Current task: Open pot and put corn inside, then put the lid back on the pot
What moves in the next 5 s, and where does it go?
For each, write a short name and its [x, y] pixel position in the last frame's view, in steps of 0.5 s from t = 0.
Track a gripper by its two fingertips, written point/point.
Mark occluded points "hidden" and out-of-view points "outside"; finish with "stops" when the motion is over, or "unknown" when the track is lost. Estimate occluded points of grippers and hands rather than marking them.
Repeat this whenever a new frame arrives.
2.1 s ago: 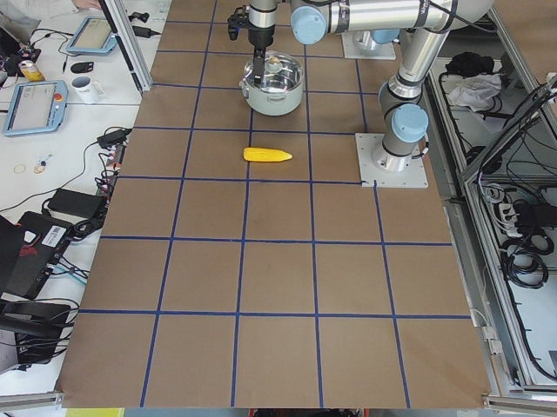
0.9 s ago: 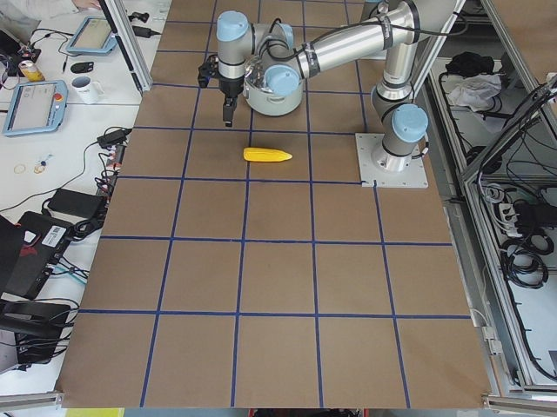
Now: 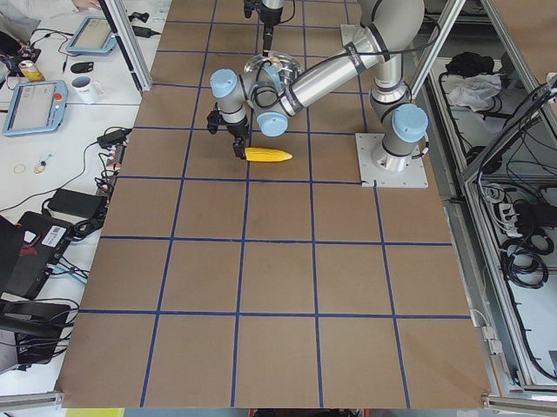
yellow corn cob: [266, 155] [266, 155] [266, 155] [262, 143] [258, 132] [255, 119] [258, 99] [261, 78] [266, 71] [270, 65] [272, 70]
glass pot lid: [273, 70] [273, 70] [273, 70] [273, 70] [273, 70] [273, 68] [267, 44] [261, 21] [259, 12] [258, 5] [258, 3]
robot's left gripper: [245, 159]/[248, 141] [257, 163]/[258, 145] [263, 164]/[264, 155] [267, 159]/[267, 150] [258, 146]/[257, 141] [252, 134]/[252, 133] [250, 117]/[250, 116] [256, 92]/[255, 91] [267, 72]/[267, 71] [268, 74]/[268, 73] [267, 81]/[267, 78]
robot's right gripper: [263, 57]/[265, 43] [264, 69]/[266, 54] [266, 71]/[268, 57] [270, 71]/[271, 58] [272, 70]/[272, 60] [274, 69]/[274, 61] [267, 53]/[268, 46] [256, 12]/[257, 5] outside stops

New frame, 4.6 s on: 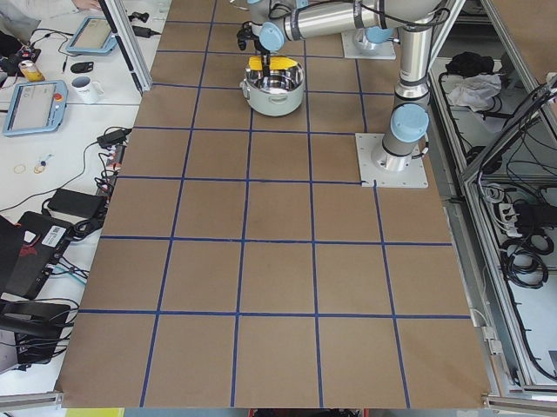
yellow corn cob: [272, 63] [272, 72] [273, 80] [273, 86] stops
glass pot lid: [258, 3] [258, 3] [258, 3] [258, 3] [258, 4] [260, 11] [267, 28] [270, 45] [274, 62] [274, 65] [274, 68]
robot's left gripper: [267, 76]/[267, 76] [267, 81]/[267, 77] [266, 78]/[265, 65] [255, 79]/[257, 64] [237, 85]/[239, 68] stops
robot's right gripper: outside outside outside outside outside outside [256, 23]/[257, 17] [265, 41]/[266, 35] [273, 59]/[273, 52] [272, 65]/[272, 58] [271, 68]/[270, 60]

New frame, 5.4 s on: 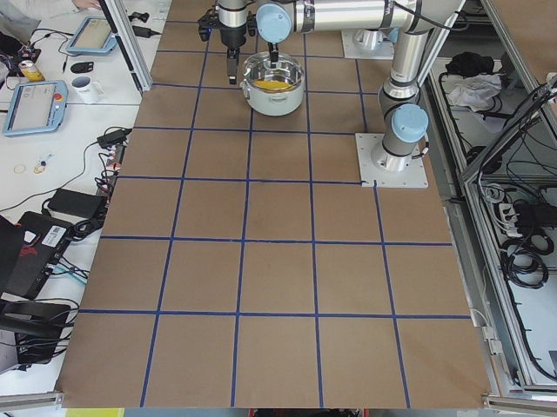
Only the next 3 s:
robot's right gripper: [272, 68]/[271, 61] [273, 68]/[273, 61] [273, 68]/[272, 61] [273, 69]/[272, 57] [259, 44]/[257, 32] [256, 1]/outside outside

